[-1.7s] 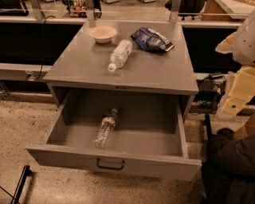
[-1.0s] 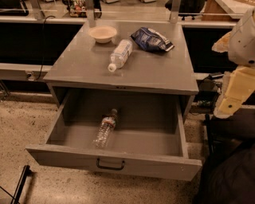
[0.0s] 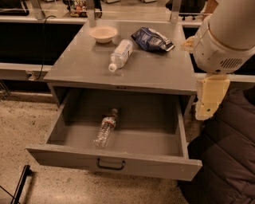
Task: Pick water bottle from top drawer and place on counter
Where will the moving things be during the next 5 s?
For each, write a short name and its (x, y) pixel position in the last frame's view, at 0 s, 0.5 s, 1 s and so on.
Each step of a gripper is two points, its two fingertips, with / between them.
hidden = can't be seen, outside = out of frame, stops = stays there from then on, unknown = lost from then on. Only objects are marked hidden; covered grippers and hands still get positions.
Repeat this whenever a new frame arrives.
robot gripper with yellow fingers: (182, 47)/(199, 118) (152, 73)/(182, 129) (123, 98)/(165, 141) (118, 98)/(164, 136) (104, 107)/(152, 133) (95, 120)/(143, 134) (96, 124)/(140, 137) (94, 126)/(135, 139) (94, 128)/(128, 139) (97, 129)/(122, 137) (100, 131)/(116, 136)

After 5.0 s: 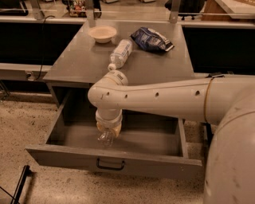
clear plastic water bottle: (110, 127) (115, 118) (122, 105) (129, 90) (133, 71) (127, 65) (130, 63) (134, 62) (138, 61) (141, 68) (144, 71)
robot gripper with yellow fingers: (100, 131)/(116, 136) (104, 121)/(120, 129) (110, 108)/(127, 119) (115, 93)/(134, 106) (118, 73)/(139, 88) (112, 67)/(133, 80) (117, 64)/(138, 75) (123, 62)/(144, 72) (127, 61)/(147, 70) (116, 55)/(158, 74) (113, 52)/(161, 76)

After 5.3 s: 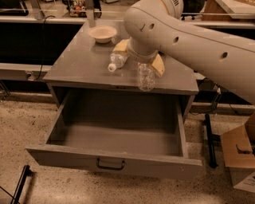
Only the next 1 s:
robot gripper with yellow fingers: (113, 52)/(161, 76) (117, 45)/(164, 74) (122, 32)/(165, 68)

